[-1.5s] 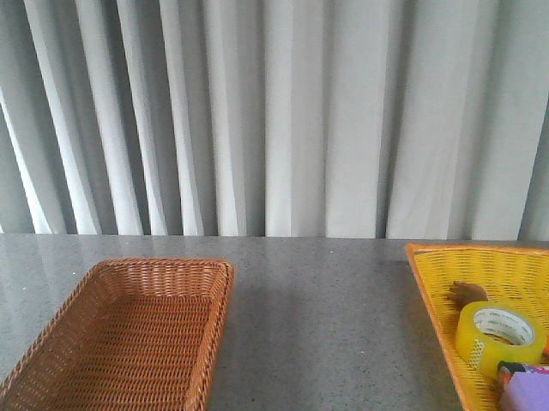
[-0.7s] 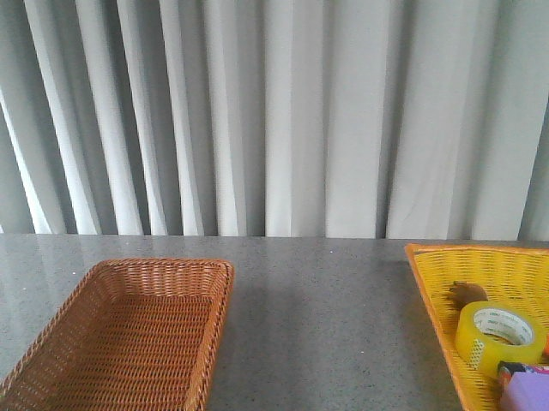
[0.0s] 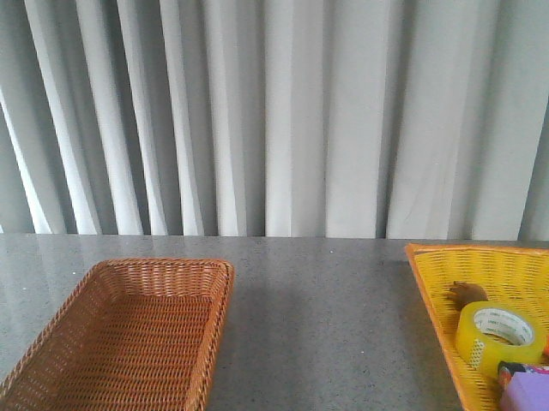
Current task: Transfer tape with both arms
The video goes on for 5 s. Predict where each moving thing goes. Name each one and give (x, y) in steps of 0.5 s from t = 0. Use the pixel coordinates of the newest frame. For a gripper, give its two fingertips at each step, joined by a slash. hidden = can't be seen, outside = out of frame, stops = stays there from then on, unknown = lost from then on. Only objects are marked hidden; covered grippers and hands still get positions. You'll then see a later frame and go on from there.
yellow tape roll: (500, 340) (500, 340) (500, 340) (500, 340) (500, 340) (500, 340) (500, 340) (500, 340) (500, 340) (497, 344) (497, 267)
robot's left gripper: outside outside outside outside outside/(17, 294) outside/(23, 310) stops
robot's right gripper: outside outside outside outside outside outside (532, 296)/outside (519, 334)/outside (518, 345)/outside (530, 342)/(545, 342) (529, 254)/(546, 255)

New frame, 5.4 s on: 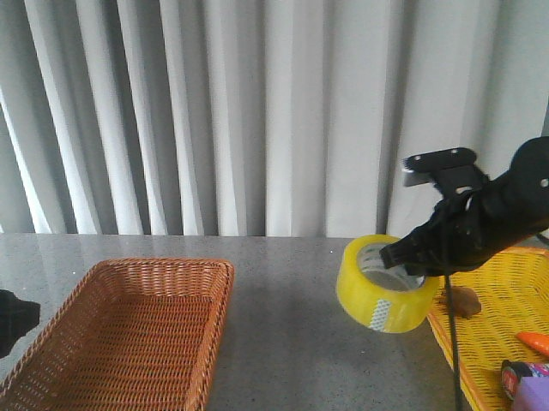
yellow tape roll: (387, 283) (352, 361) (350, 363) (348, 365) (347, 366) (347, 366) (347, 366) (347, 366) (347, 373) (325, 287) (225, 241)
robot's left gripper: outside/(24, 318) outside/(26, 322) outside/(26, 324) outside/(39, 321) (161, 255)/(203, 257) (318, 305)/(358, 322) (305, 324)/(345, 340) (304, 346)/(344, 358) (318, 356)/(331, 359) (311, 269)/(325, 271) (177, 211)/(191, 213)
robot's right gripper: (408, 268)/(421, 265) (372, 341)/(384, 337) (356, 337)/(380, 330) (488, 212)/(503, 212) outside stops

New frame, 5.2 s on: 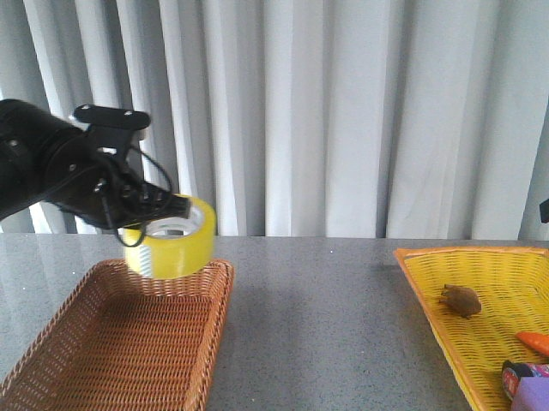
yellow tape roll: (169, 237) (151, 320) (142, 341) stops
robot's left gripper: (134, 217)/(148, 218) (122, 301)/(135, 302) (113, 327)/(126, 326) (114, 323)/(134, 322) (95, 222)/(113, 221) (23, 132)/(23, 132) (19, 138)/(19, 138) outside outside outside outside

